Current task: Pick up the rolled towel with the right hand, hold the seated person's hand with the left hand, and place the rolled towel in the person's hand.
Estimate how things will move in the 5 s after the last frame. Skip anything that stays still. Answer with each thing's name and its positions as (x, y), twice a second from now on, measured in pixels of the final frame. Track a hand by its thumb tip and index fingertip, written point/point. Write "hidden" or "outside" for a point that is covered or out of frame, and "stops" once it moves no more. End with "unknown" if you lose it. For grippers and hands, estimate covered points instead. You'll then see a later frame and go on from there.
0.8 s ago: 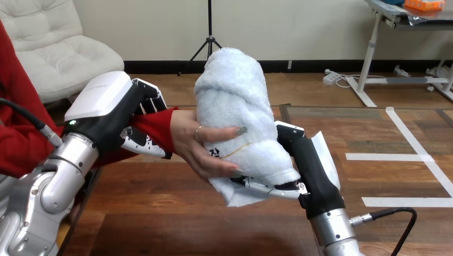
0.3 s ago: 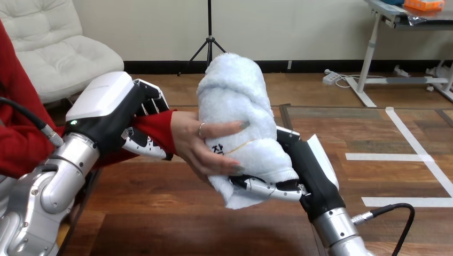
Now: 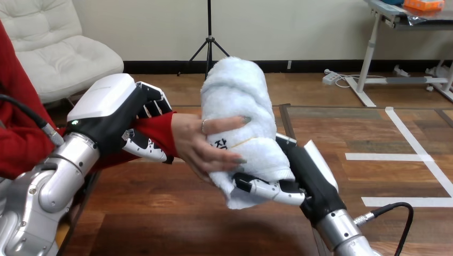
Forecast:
rolled white towel: (242, 134) (241, 134) (245, 133) (244, 129) (235, 124) (221, 118) (193, 107) (155, 92) (118, 110) (112, 129) (108, 136)
left robot hand: (171, 160)/(170, 112) (173, 162)/(174, 111) (185, 153)/(172, 107) (196, 137)/(178, 96) (193, 126)/(180, 85) (172, 126)/(173, 83) (152, 138)/(164, 94) (132, 157)/(155, 115) (159, 181)/(189, 139) (162, 193)/(197, 153) (156, 192)/(195, 153)
right robot hand: (234, 180)/(248, 137) (242, 179)/(250, 148) (260, 167)/(252, 156) (263, 167)/(250, 156) (268, 166)/(248, 151) (278, 162)/(249, 142) (304, 163)/(263, 139) (340, 165)/(285, 141) (355, 168)/(290, 138) (351, 173)/(282, 145) (344, 179)/(278, 151)
person's hand: (218, 112)/(249, 120) (219, 111)/(248, 117) (224, 103)/(253, 107) (221, 99)/(246, 100) (209, 100)/(229, 96) (193, 102)/(206, 95) (164, 98)/(174, 89) (126, 91)/(136, 81) (86, 107)/(95, 100) (82, 121)/(95, 115) (79, 127)/(94, 122)

